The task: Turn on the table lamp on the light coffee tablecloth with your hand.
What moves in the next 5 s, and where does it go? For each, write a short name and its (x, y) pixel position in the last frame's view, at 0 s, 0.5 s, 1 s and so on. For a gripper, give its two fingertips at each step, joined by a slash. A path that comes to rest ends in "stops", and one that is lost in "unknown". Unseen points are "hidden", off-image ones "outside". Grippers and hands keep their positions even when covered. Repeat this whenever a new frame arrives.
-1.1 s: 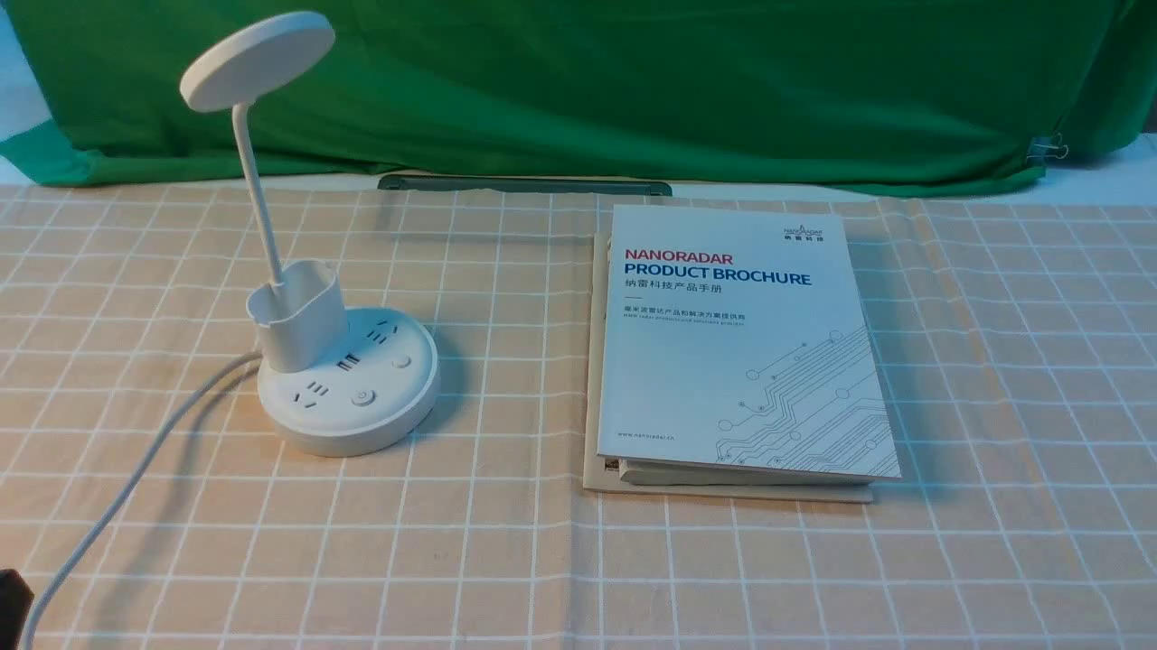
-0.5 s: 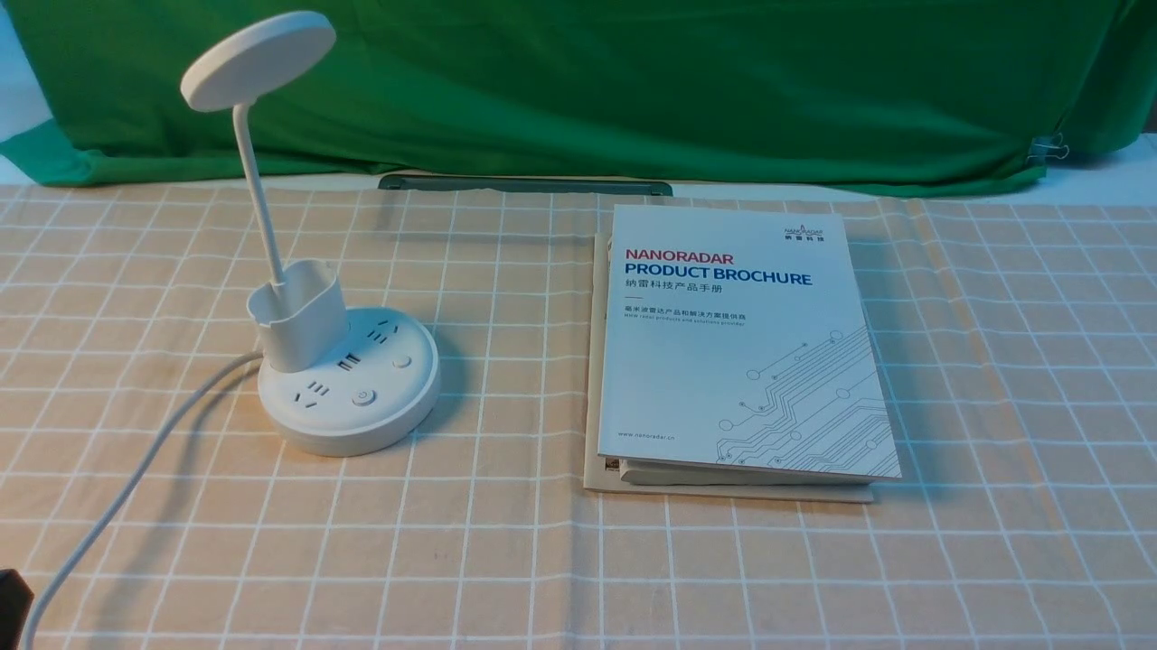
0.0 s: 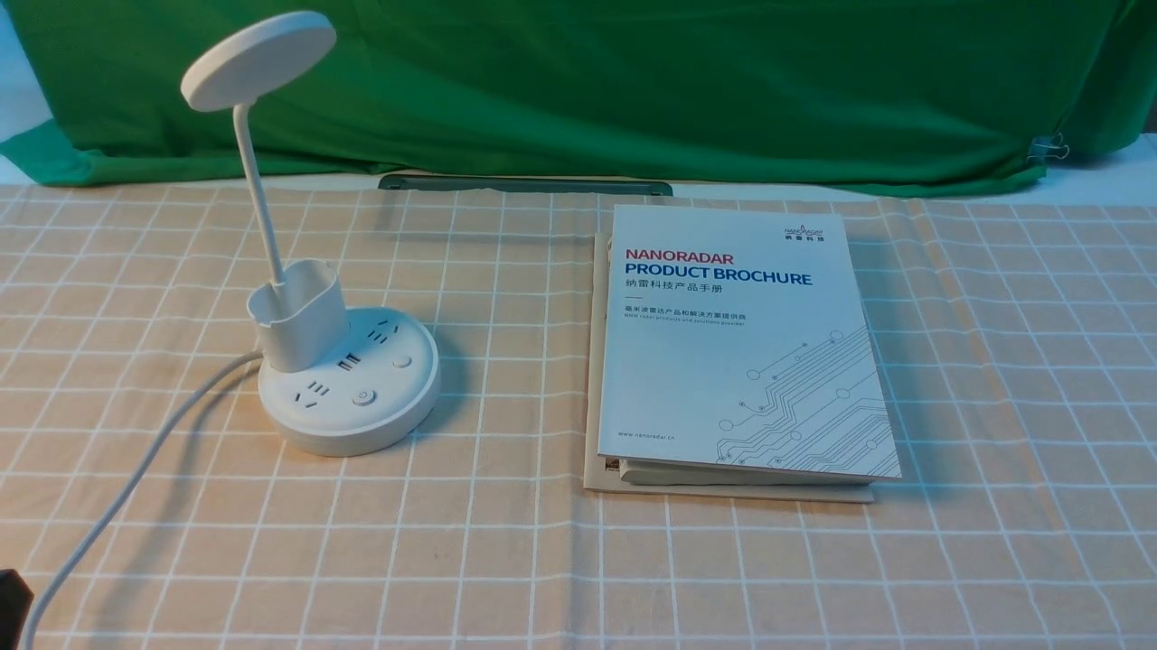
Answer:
robot's left gripper: (20, 583)/(21, 583) (15, 574)/(16, 574) outside outside (301, 415)/(301, 415) (426, 328)/(426, 328) (429, 346)/(429, 346) (434, 343)/(434, 343) (429, 343)/(430, 343) (433, 344)/(433, 344) (444, 326)/(445, 326)

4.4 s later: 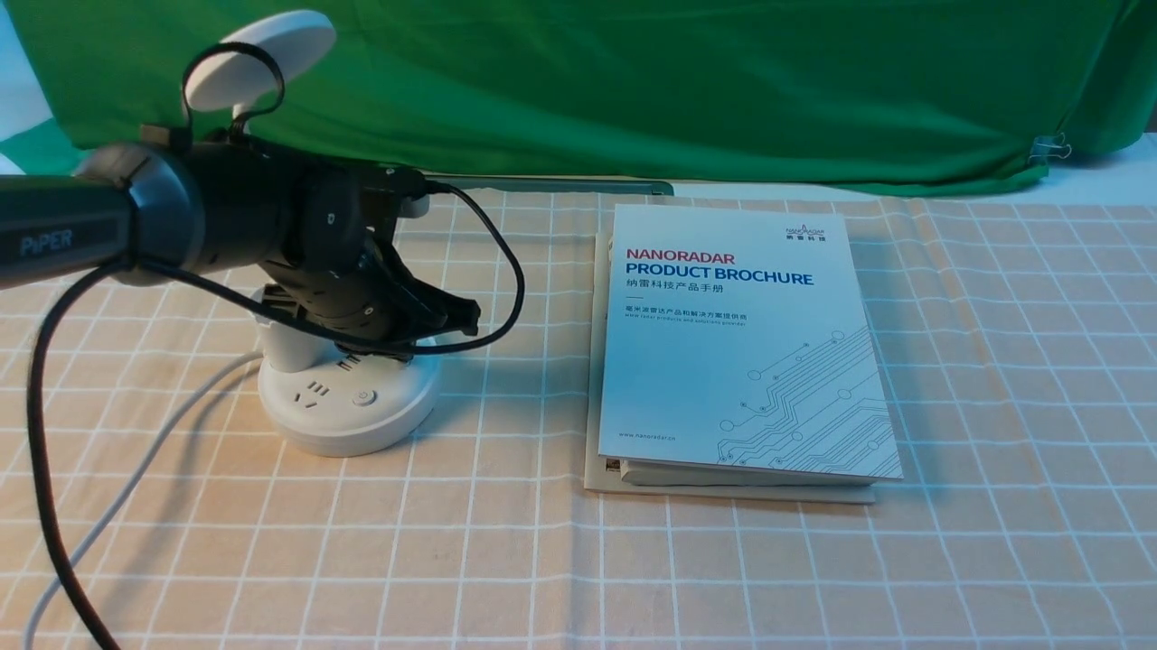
robot's left gripper: (433, 341)/(433, 341) (445, 329)/(446, 329) (541, 348)/(542, 348) (509, 352)/(509, 352) (414, 343)/(415, 343) (134, 474)/(135, 475) (46, 534)/(46, 534) (52, 578)/(53, 578) stops

